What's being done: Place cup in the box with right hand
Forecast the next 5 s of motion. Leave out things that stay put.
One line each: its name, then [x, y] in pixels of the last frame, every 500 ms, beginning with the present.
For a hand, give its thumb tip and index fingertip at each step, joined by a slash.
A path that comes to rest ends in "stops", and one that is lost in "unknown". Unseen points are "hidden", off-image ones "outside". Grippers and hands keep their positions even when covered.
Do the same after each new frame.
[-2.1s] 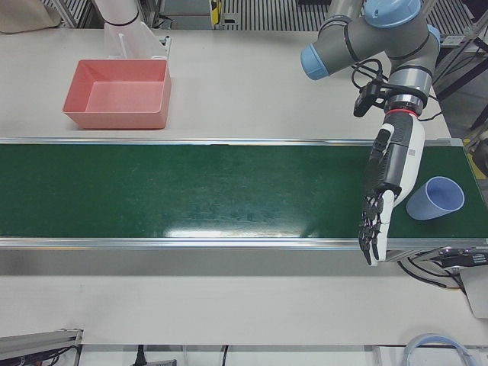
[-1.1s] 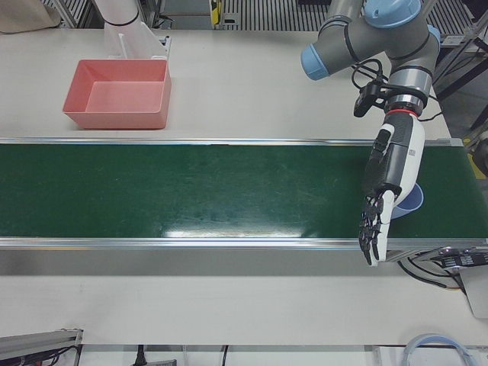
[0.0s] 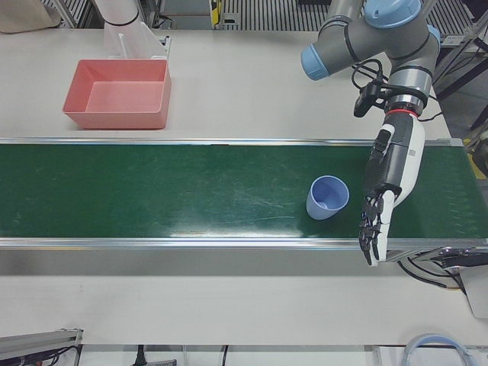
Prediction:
blue plastic cup: [327, 197] [305, 197] [280, 197] [249, 197] [218, 197] [189, 197] [166, 197] [142, 197] [115, 196] [89, 196] [63, 196]

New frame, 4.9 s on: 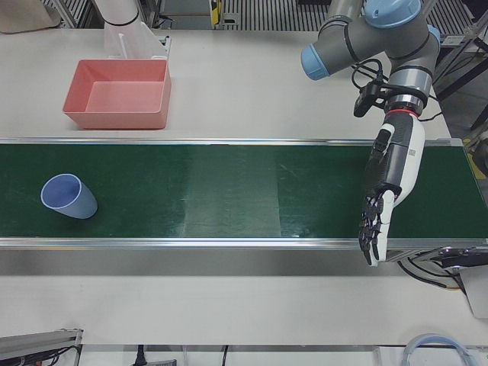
blue plastic cup: [69, 196] [45, 196] [21, 196] [0, 197] hidden hidden hidden hidden hidden hidden hidden

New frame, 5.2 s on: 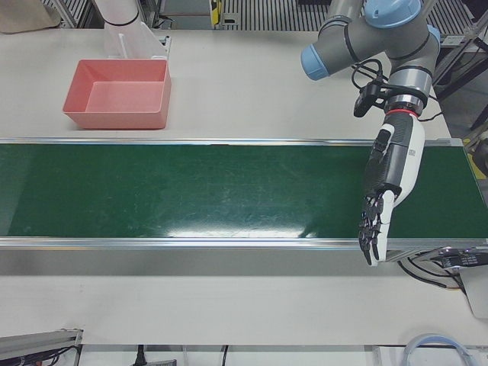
blue plastic cup: hidden hidden hidden hidden [49, 47] [65, 55] [84, 67] [97, 82] [105, 92] [107, 94] [109, 95]
left robot hand: outside outside outside outside [65, 37]/[66, 48] [79, 45]/[85, 61] [91, 49]/[103, 74] [89, 39]/[105, 76] [87, 33]/[106, 76] outside outside

